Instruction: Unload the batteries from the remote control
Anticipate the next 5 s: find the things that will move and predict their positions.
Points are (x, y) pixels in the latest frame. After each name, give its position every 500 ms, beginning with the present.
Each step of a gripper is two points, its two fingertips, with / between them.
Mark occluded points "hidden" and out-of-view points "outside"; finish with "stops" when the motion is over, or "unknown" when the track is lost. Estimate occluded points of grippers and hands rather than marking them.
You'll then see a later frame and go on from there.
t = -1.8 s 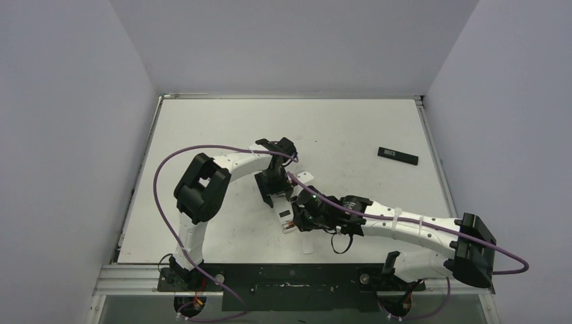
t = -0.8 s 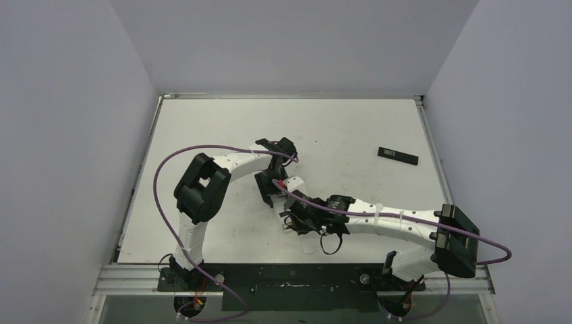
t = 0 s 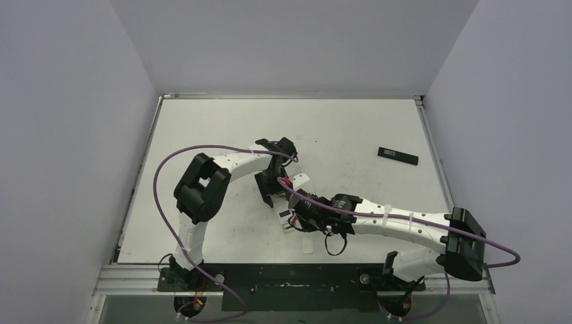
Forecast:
red-orange battery: (290, 226) (288, 226) (287, 226) (287, 226) (287, 226) (282, 229) (273, 233) (269, 235) stops

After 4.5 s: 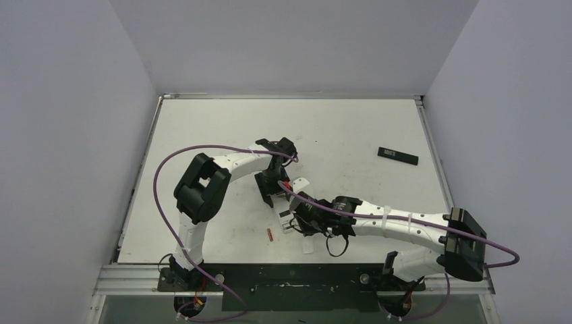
dark battery: (289, 224) (289, 224) (289, 224) (289, 224) (289, 224) (288, 225) (288, 225) (288, 225) (287, 224) (285, 223) (276, 231)

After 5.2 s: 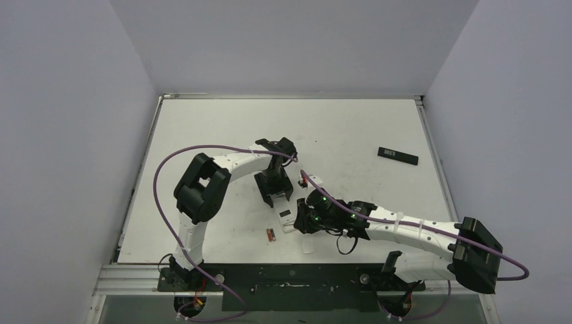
white remote control: (284, 213) (284, 213) (264, 202) (245, 210) (236, 214) stops
thin clear-handled screwdriver: (302, 222) (316, 209) (326, 205) (326, 207) (330, 202) hidden hidden hidden hidden hidden hidden
robot's left gripper: (274, 206)/(286, 201) (273, 205)/(285, 201) (252, 196)/(263, 190) (233, 205)/(244, 199) (225, 208)/(236, 203) (218, 211)/(239, 201) (216, 187)/(239, 173) (221, 179)/(243, 165) stops
robot's right gripper: (295, 225)/(297, 224) (310, 209)/(312, 208) (320, 203)/(322, 203) (318, 205)/(321, 205) (327, 197)/(329, 197) (341, 189)/(343, 189) (355, 198)/(357, 199) (363, 200)/(365, 201) (357, 211)/(360, 212) (351, 209)/(353, 210) (352, 216)/(354, 217)

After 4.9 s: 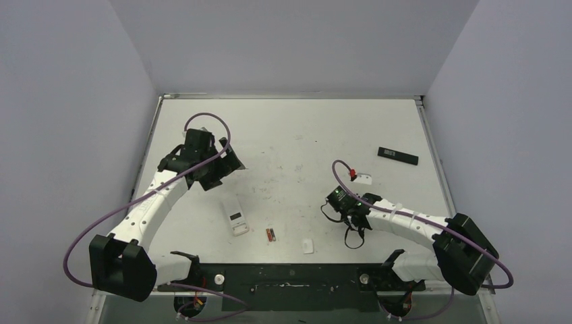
robot's right gripper: (351, 215)/(353, 216) (354, 217)/(357, 218) (355, 217)/(357, 217) (353, 217)/(359, 217) (352, 215)/(359, 216) (353, 175)/(377, 184) (390, 150)/(406, 169) (385, 145)/(406, 156) (395, 136)/(415, 146) (392, 136)/(411, 146) (391, 146)/(410, 157)

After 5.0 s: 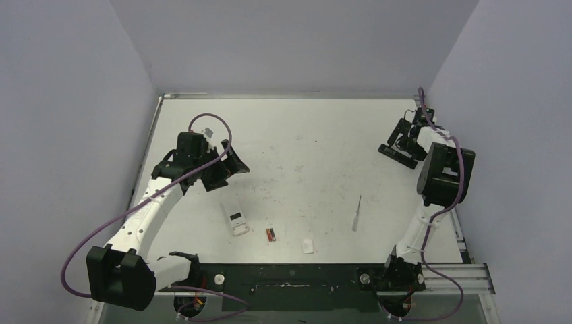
black remote control: (398, 157) (395, 156) (394, 155) (393, 155) (391, 158) (368, 164) (338, 171) (308, 178) (278, 185) stops
robot's left gripper: (229, 182)/(248, 170) (230, 182)/(249, 170) (230, 184)/(249, 171) (230, 184)/(249, 171) (231, 184)/(250, 171) (232, 184)/(251, 171) (237, 182)/(255, 169) (259, 183)/(270, 168) (268, 183)/(275, 171) (270, 179)/(273, 174) (272, 177)/(273, 175)
robot's right gripper: (391, 145)/(410, 156) (379, 155)/(399, 164) (380, 160)/(397, 166) (385, 163)/(395, 166) (383, 166)/(392, 169) (364, 160)/(372, 162) (320, 171)/(328, 169) (289, 189)/(296, 184) (281, 200)/(288, 194) stops

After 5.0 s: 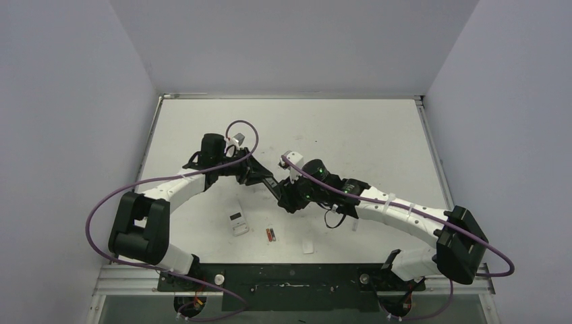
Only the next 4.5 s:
black remote control: (275, 187) (277, 185) (279, 184) (281, 182) (285, 185) (283, 186) (282, 187) (282, 188) (286, 190) (286, 182)
robot's left gripper: (272, 177)/(273, 175) (272, 175)/(273, 173) (276, 174)/(277, 173) (270, 170)/(276, 167) (275, 186)/(280, 184) (281, 183)/(284, 182) (280, 184)/(283, 183) (281, 185)/(282, 184) (279, 183)/(281, 182) (274, 174)/(275, 173)
robot's right gripper: (279, 203)/(285, 196) (273, 204)/(286, 191) (277, 200)/(283, 194) (280, 198)/(286, 191) (286, 201)/(291, 192) (285, 201)/(289, 191) (285, 201)/(289, 192) (284, 204)/(290, 192) (285, 188)/(303, 172) (310, 171)/(322, 173)

